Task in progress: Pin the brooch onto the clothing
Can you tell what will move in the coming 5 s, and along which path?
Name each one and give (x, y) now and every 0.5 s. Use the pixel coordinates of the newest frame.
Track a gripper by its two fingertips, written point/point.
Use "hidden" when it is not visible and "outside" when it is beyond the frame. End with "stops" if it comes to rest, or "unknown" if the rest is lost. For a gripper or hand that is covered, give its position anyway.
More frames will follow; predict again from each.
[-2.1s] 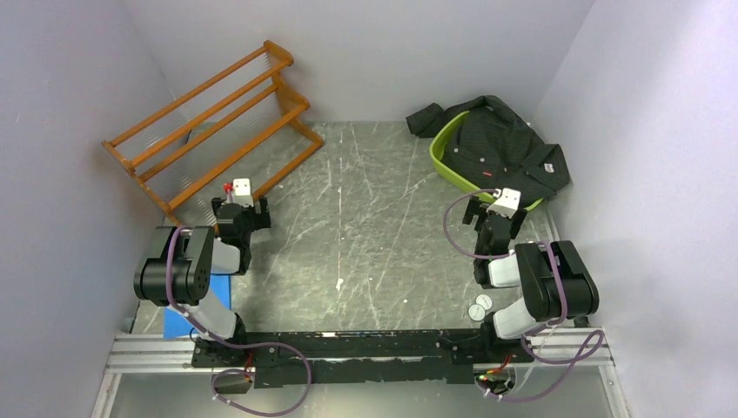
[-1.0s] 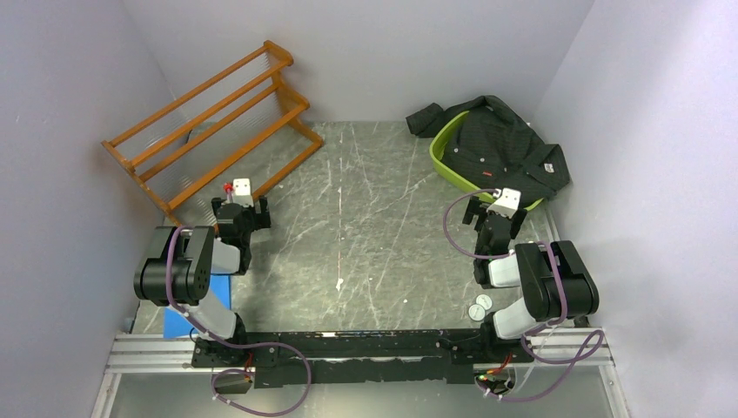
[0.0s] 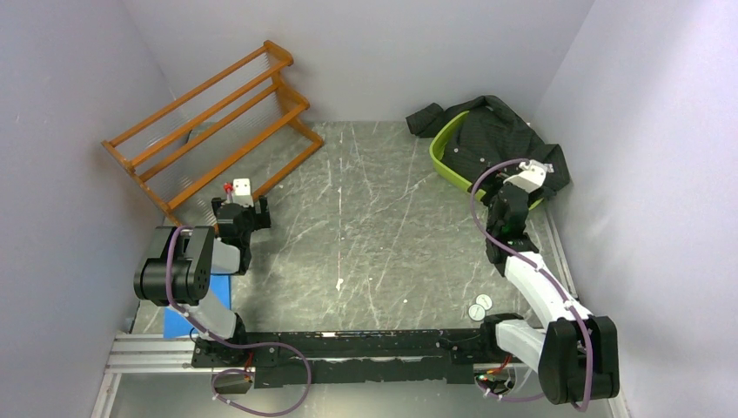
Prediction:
dark pinstriped shirt: (497, 146) (497, 146) (497, 146) (496, 146) (494, 146) (480, 142) (417, 145) (347, 196) (339, 252) (339, 266) (339, 266)
robot's left gripper: (232, 208)/(262, 207) (225, 203)/(257, 198) (246, 221)/(274, 210) (246, 211)/(273, 199) (247, 204)/(275, 192) (253, 203)/(279, 192) (252, 204)/(279, 192) (252, 206)/(278, 194) (253, 208)/(279, 196) (280, 236)/(300, 219) (289, 238)/(307, 222)
robot's right gripper: (483, 173)/(514, 187) (488, 169)/(516, 190) (496, 167)/(517, 191) (497, 174)/(512, 192) (505, 173)/(505, 173) (477, 104)/(477, 104) (392, 79)/(392, 79) (363, 97)/(363, 97) (354, 122)/(380, 119) (400, 221)/(423, 232) (377, 246)/(397, 245)

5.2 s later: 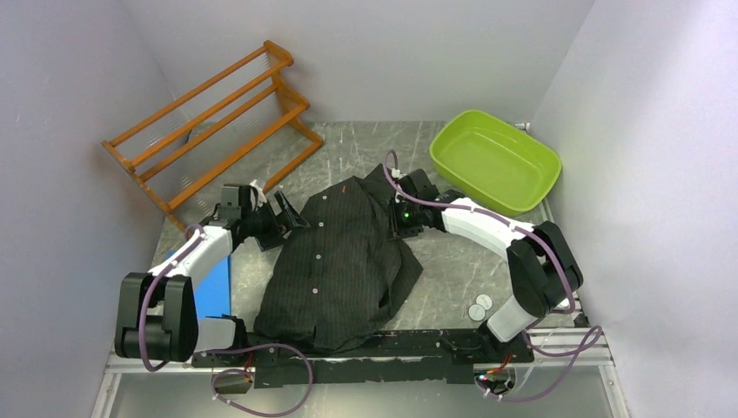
dark pinstriped shirt: (339, 266) (335, 261) (337, 233) (313, 196) (288, 168) (329, 222) (345, 244) (346, 245) (346, 246) (346, 247) (345, 252)
robot's left gripper: (287, 240)/(308, 226) (298, 248)/(304, 247) (290, 199)/(290, 199) (260, 161)/(260, 161) (224, 133)/(224, 133) (260, 180)/(292, 185) (293, 203)/(322, 202) (344, 200)/(369, 209) (349, 215)/(349, 215) (335, 222)/(335, 222) (314, 272)/(314, 272)
robot's right gripper: (388, 237)/(392, 237) (397, 188)/(398, 188) (412, 152)/(412, 152) (439, 124)/(439, 124) (377, 88)/(377, 87) (432, 168)/(432, 168) (436, 221)/(466, 224) (422, 209)/(448, 215) (426, 205)/(451, 213) (412, 197)/(432, 203) (382, 206)/(399, 209)

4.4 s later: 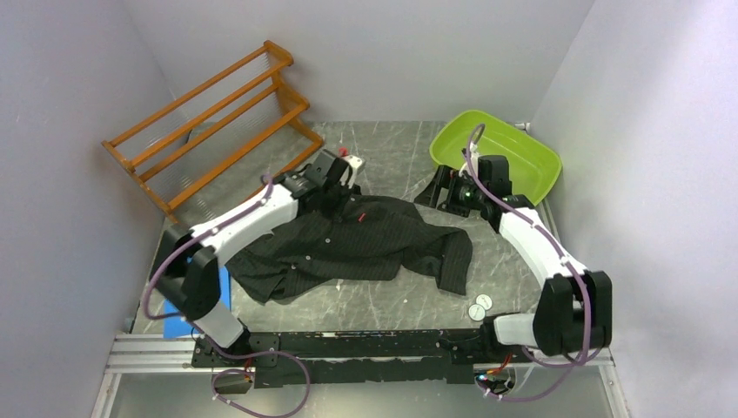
robot's left gripper: (338, 215)/(338, 215) (315, 266)/(315, 266) (313, 281)/(313, 281) (309, 274)/(316, 275) (283, 229)/(317, 232) (294, 241)/(327, 244) (300, 241)/(331, 244) (301, 241)/(333, 244) (313, 242)/(342, 246) (367, 218)/(384, 232) (390, 236)/(398, 244)
robot's right gripper: (416, 200)/(438, 206) (383, 204)/(400, 207) (369, 235)/(385, 237) (372, 247)/(374, 247) (364, 167)/(365, 167) (378, 225)/(393, 221) (395, 223)/(408, 228) (397, 232)/(411, 238) (403, 223)/(423, 228) (411, 227)/(429, 236) (412, 222)/(430, 231)

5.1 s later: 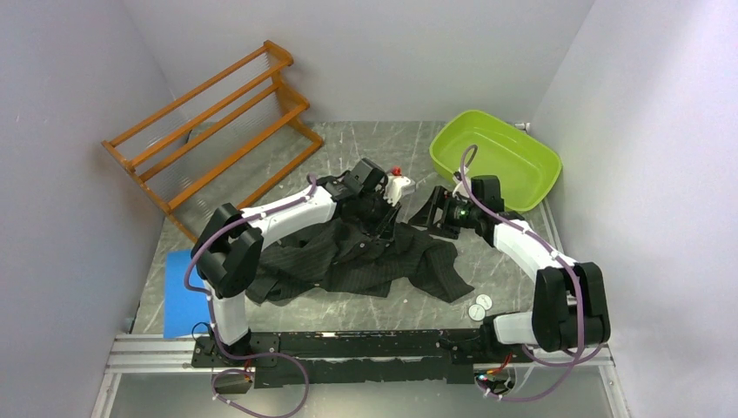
dark pinstriped shirt: (345, 256) (345, 256) (345, 254) (345, 253) (345, 253) (345, 254) (345, 258) (344, 260) (343, 260) (353, 236) (354, 192)
robot's left gripper: (392, 238)/(393, 239) (371, 224)/(371, 224) (355, 212)/(355, 212) (354, 210)/(354, 210) (356, 209)/(356, 209) (331, 210)/(353, 214) (325, 266)/(343, 270) (320, 216)/(346, 221) (304, 243)/(322, 236) (314, 198)/(314, 198) (255, 128)/(277, 131)
robot's right gripper: (410, 221)/(427, 230) (402, 219)/(416, 226) (389, 218)/(399, 223) (388, 212)/(400, 209) (376, 220)/(384, 219) (374, 224)/(374, 224) (392, 244)/(392, 244) (402, 254)/(402, 254) (400, 253)/(401, 253) (394, 194)/(394, 194) (419, 123)/(420, 123)

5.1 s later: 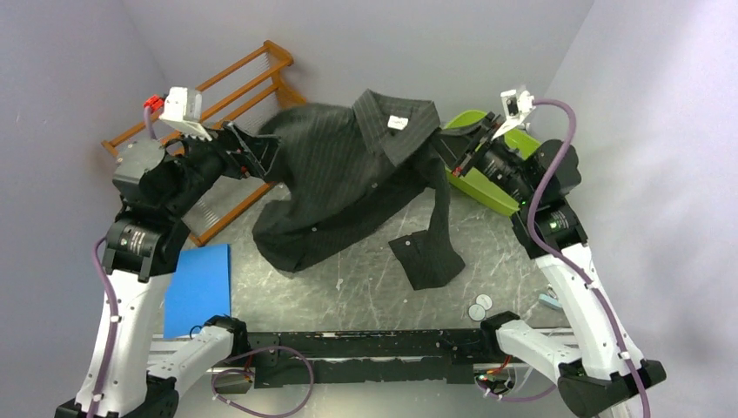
dark pinstriped shirt: (354, 181) (362, 247) (362, 247) (362, 247) (362, 245) (363, 238) (352, 204) (331, 161) (333, 216) (346, 258) (344, 256)
robot's left gripper: (250, 131)/(282, 135) (283, 182)/(311, 182) (333, 227)/(350, 232) (315, 226)/(332, 233) (316, 241)/(327, 247) (318, 230)/(318, 230) (284, 117)/(284, 117) (191, 71)/(191, 71) (205, 89)/(205, 89) (272, 160)/(272, 160) (265, 155)/(265, 155)
robot's right gripper: (423, 131)/(423, 131) (425, 276)/(425, 276) (427, 260)/(427, 260) (426, 259)/(427, 259) (425, 248)/(426, 248) (426, 220)/(426, 220) (433, 113)/(434, 113) (476, 106)/(476, 105) (458, 119)/(458, 118) (385, 139)/(385, 139) (374, 134)/(374, 134)

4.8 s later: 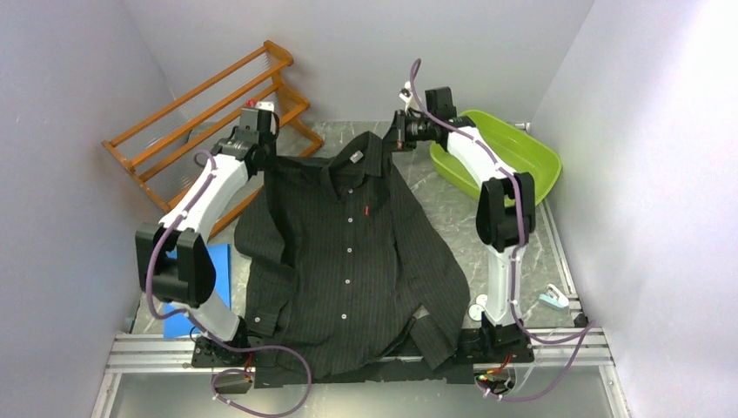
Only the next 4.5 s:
robot's left gripper: (265, 163)/(265, 163) (242, 137)/(274, 135) (266, 182)/(293, 176) (276, 226)/(301, 214) stops
robot's right gripper: (377, 149)/(377, 149) (384, 126)/(398, 132) (400, 197)/(424, 197) (418, 284)/(446, 283) (428, 305)/(451, 297) (435, 285)/(436, 285) (446, 230)/(446, 230) (485, 190)/(485, 190) (508, 176)/(512, 179) (483, 159)/(505, 173)

